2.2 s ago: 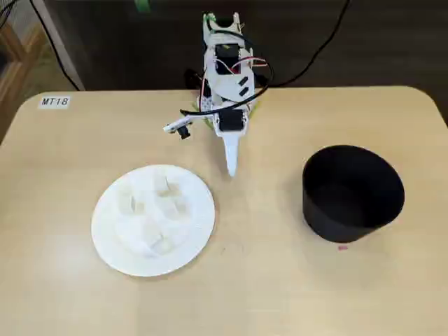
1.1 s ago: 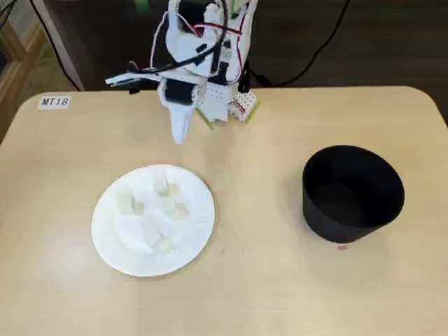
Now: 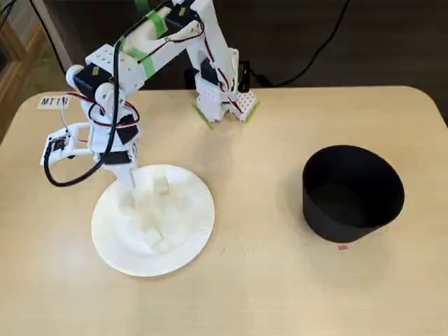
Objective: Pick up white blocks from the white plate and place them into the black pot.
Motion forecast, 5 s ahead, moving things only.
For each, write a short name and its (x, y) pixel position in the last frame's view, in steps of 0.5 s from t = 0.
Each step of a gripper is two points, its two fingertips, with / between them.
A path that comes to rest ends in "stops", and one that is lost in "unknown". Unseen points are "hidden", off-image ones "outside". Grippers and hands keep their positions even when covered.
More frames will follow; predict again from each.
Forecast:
white block: (126, 202) (126, 202) (126, 202) (126, 202) (125, 205) (177, 201) (265, 192) (332, 176) (351, 197) (347, 221) (347, 221)
white robot gripper: (131, 190)/(134, 187) (129, 207)/(134, 190) (124, 217)/(133, 193) (123, 225)/(132, 197) (122, 221)/(130, 202) (173, 209)/(182, 203) (260, 196)/(272, 202) (327, 177)/(348, 177) (321, 169)/(353, 169) (238, 188)/(240, 188) (174, 213)/(188, 202)

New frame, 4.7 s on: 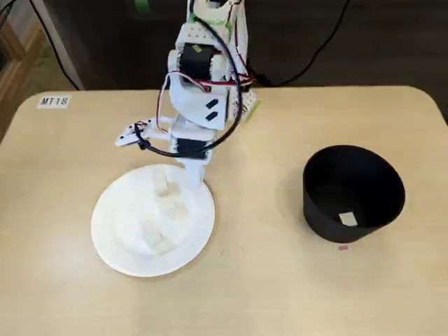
white block: (152, 234) (152, 234) (152, 234) (152, 234) (152, 234) (201, 230) (261, 225) (319, 211) (350, 176) (344, 202) (346, 206)
white robot gripper: (193, 192)/(196, 191) (162, 227)/(182, 209) (140, 235)/(173, 213) (137, 244)/(168, 221) (141, 242)/(163, 227) (191, 237)/(210, 229) (254, 232)/(270, 231) (312, 216)/(327, 221) (343, 172)/(365, 177) (318, 170)/(355, 182) (231, 165)/(247, 169)

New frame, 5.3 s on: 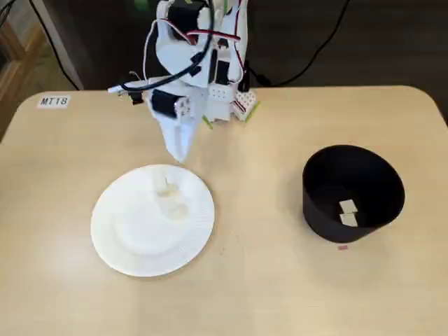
white block: (161, 183) (161, 183) (161, 183) (161, 183) (161, 183) (161, 183) (156, 191) (151, 206) (252, 200) (353, 185) (353, 191)
white robot gripper: (179, 161)/(182, 161) (162, 157)/(182, 155) (147, 165)/(179, 161) (142, 179)/(173, 174) (144, 183)/(173, 180) (144, 190)/(172, 186) (144, 197)/(167, 192) (141, 215)/(162, 203) (245, 210)/(265, 200) (348, 194)/(368, 192) (341, 186)/(357, 184)

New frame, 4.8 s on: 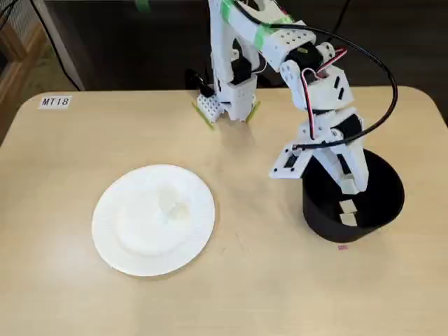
white block: (348, 222) (335, 222) stops
white block: (348, 209) (342, 197) stops
white block: (348, 184) (361, 202) stops
white block: (168, 204) (168, 204) (168, 204) (168, 204) (168, 204) (168, 204) (168, 204) (163, 209) (135, 228) (154, 220) (342, 179)
white robot gripper: (344, 192)/(363, 190) (338, 176)/(347, 175) (275, 176)/(286, 173) (212, 176)/(225, 170) (167, 184)/(189, 171) (154, 203)/(183, 183) (152, 216)/(179, 195) (149, 221)/(173, 205) (122, 237)/(146, 225) (136, 231)/(168, 224) (335, 189)/(355, 182)

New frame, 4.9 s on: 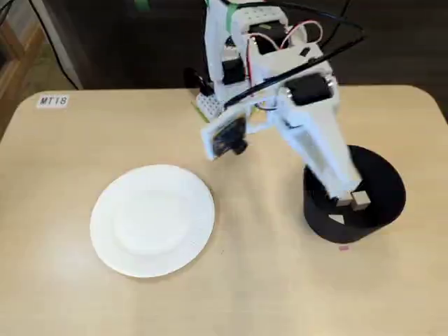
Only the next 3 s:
white block: (341, 183) (345, 160) (345, 180) (346, 212) (352, 218) stops
white robot gripper: (333, 194)/(354, 187) (342, 170)/(360, 162) (338, 165)/(357, 158) (308, 160)/(323, 156) (249, 135)/(253, 135) (239, 151)/(241, 153) (241, 167)/(242, 169)

